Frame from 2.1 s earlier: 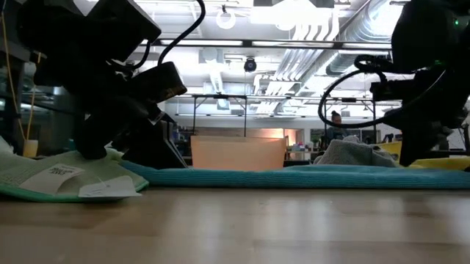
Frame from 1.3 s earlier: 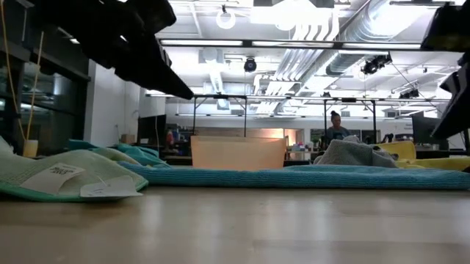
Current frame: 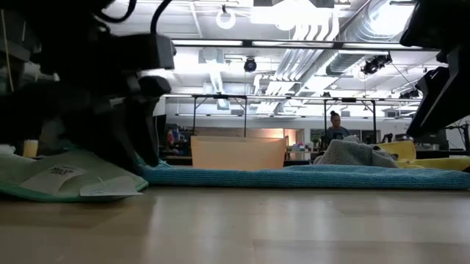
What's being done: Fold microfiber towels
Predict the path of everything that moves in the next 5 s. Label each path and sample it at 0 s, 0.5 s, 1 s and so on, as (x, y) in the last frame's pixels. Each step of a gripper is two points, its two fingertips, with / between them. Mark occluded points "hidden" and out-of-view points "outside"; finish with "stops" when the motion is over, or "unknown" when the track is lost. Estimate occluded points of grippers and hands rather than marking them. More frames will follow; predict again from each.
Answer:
teal microfiber towel: (301, 177) (301, 177) (301, 177) (301, 177) (297, 176) (298, 158) (304, 153) (309, 160) (314, 166) (313, 170) (311, 173)
robot's left gripper: (155, 165)/(141, 176) (136, 173)/(120, 182) (136, 174)/(127, 179) (134, 175)/(130, 177) (131, 177)/(131, 177) (139, 135)/(139, 135) (170, 127)/(170, 127) (169, 163)/(169, 163) (169, 162)/(169, 164) (154, 140)/(152, 147) (201, 93)/(199, 85)
robot's right gripper: (425, 128)/(410, 134) (422, 128)/(409, 133) outside/(450, 156) outside/(443, 181) (460, 179)/(457, 178) outside (447, 137)/(447, 137) (443, 146)/(443, 146) (437, 149)/(437, 149) (439, 148)/(442, 142) (456, 155)/(469, 161)

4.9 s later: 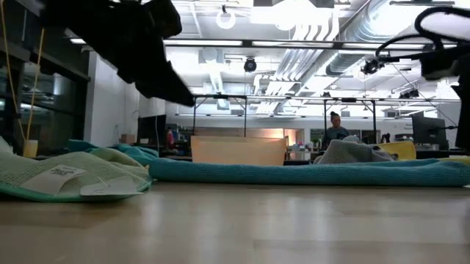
teal microfiber towel: (311, 173) (311, 173) (316, 171) (342, 159) (330, 148) (310, 144) (296, 147) (284, 154) (274, 159) (272, 160) (270, 162)
robot's left gripper: (194, 104)/(193, 99) (202, 90)/(201, 82) (202, 92)/(201, 84) (203, 90)/(202, 83) (192, 132)/(189, 132) (187, 175)/(185, 178) (201, 180)/(201, 180) stops
robot's right gripper: (459, 148)/(468, 151) (433, 174)/(452, 186) (428, 180)/(438, 186) (439, 131)/(440, 131) (378, 86)/(378, 86) (328, 84)/(328, 84) (282, 113)/(282, 113) (246, 131)/(246, 131) (239, 123)/(241, 126) (226, 91)/(237, 112) (294, 110)/(294, 114)

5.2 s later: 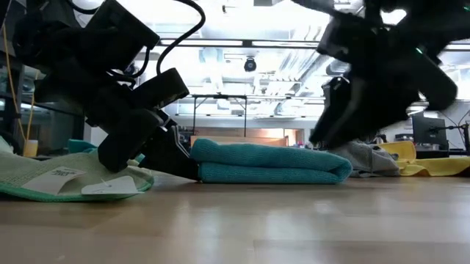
teal microfiber towel: (269, 163) (269, 165) (269, 166) (265, 155) (254, 128) (242, 100) (239, 106) (241, 134) (243, 146) (245, 148) (247, 149)
robot's left gripper: (202, 178)/(202, 178) (202, 179)/(202, 179) (202, 179)/(202, 179) (189, 162)/(189, 162) (157, 20)/(157, 20) outside (150, 1)/(150, 1) stops
robot's right gripper: (323, 148)/(310, 142) (298, 185)/(286, 167) (299, 195)/(294, 188) (302, 184)/(302, 183) (281, 79)/(281, 79) (238, 51)/(238, 51) (239, 111)/(239, 111) (232, 132)/(232, 132) (253, 143)/(253, 143) (249, 145)/(249, 145) (257, 143)/(255, 137)

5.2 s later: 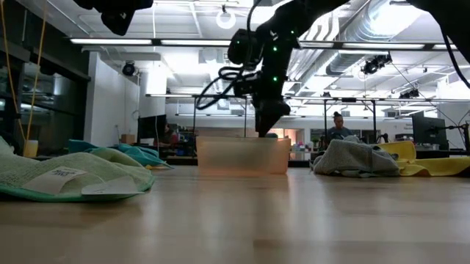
teal microfiber towel: (248, 150) (248, 150) (258, 154) (260, 155) (260, 155) (260, 155) (260, 155) (260, 155) (266, 155) (273, 155) (277, 155)
translucent orange plastic bin: (243, 155) (243, 155) (258, 156) (259, 156) (260, 156) (260, 156) (260, 156) (260, 156) (266, 156) (274, 156) (278, 155)
robot's left gripper: (151, 3)/(151, 3) (151, 4)/(151, 4) (151, 6)/(151, 6) (153, 8)/(153, 8) (153, 8)/(153, 8) (153, 11)/(153, 11) (162, 30)/(162, 30) (200, 85)/(200, 85) (237, 136)/(237, 136) (240, 140)/(240, 140) (240, 141)/(240, 141)
robot's right gripper: (261, 137)/(258, 131) (255, 139)/(255, 138) (269, 154)/(269, 154) (238, 132)/(238, 132) (232, 150)/(232, 150) (256, 164)/(256, 164) (274, 149)/(274, 149) (263, 158)/(263, 158) (256, 151)/(256, 151) (260, 150)/(260, 150) (269, 153)/(269, 153)

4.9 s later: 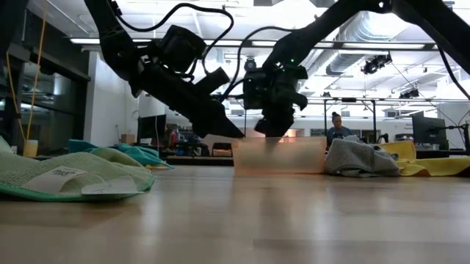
teal microfiber towel: (278, 155) (275, 155) (271, 155) (268, 154) (265, 154) (257, 152) (258, 150) (260, 151) (256, 155) stops
translucent orange plastic bin: (278, 155) (275, 155) (272, 154) (269, 154) (266, 153) (256, 151) (258, 148) (260, 150) (256, 155) stops
robot's left gripper: (240, 141)/(240, 141) (240, 141)/(240, 141) (241, 141)/(241, 141) (240, 142)/(240, 142) (240, 142)/(240, 142) (241, 142)/(241, 142) (240, 143)/(240, 143) (217, 121)/(217, 121) (194, 132)/(194, 132) (189, 141)/(189, 141) (185, 155)/(185, 155)
robot's right gripper: (269, 150)/(269, 150) (266, 159)/(266, 159) (264, 155)/(264, 155) (255, 147)/(255, 147) (269, 156)/(269, 156) (252, 157)/(252, 157) (257, 156)/(257, 156) (260, 141)/(260, 141) (242, 146)/(242, 146) (236, 151)/(236, 151) (231, 151)/(231, 151)

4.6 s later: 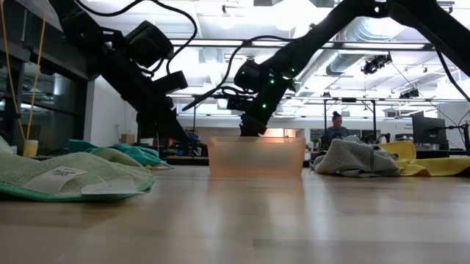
robot's left gripper: (188, 144)/(188, 144) (187, 153)/(187, 153) (189, 151)/(189, 151) (190, 151)/(190, 151) (190, 151)/(190, 151) (194, 146)/(194, 146) (176, 116)/(176, 116) (133, 151)/(136, 152) (116, 165)/(122, 164) (136, 133)/(139, 134) (116, 152)/(124, 153)
robot's right gripper: (235, 152)/(235, 152) (228, 149)/(228, 149) (248, 146)/(248, 146) (243, 161)/(243, 161) (249, 147)/(249, 147) (254, 156)/(254, 156) (258, 103)/(258, 103) (286, 100)/(286, 100) (291, 110)/(291, 110) stops

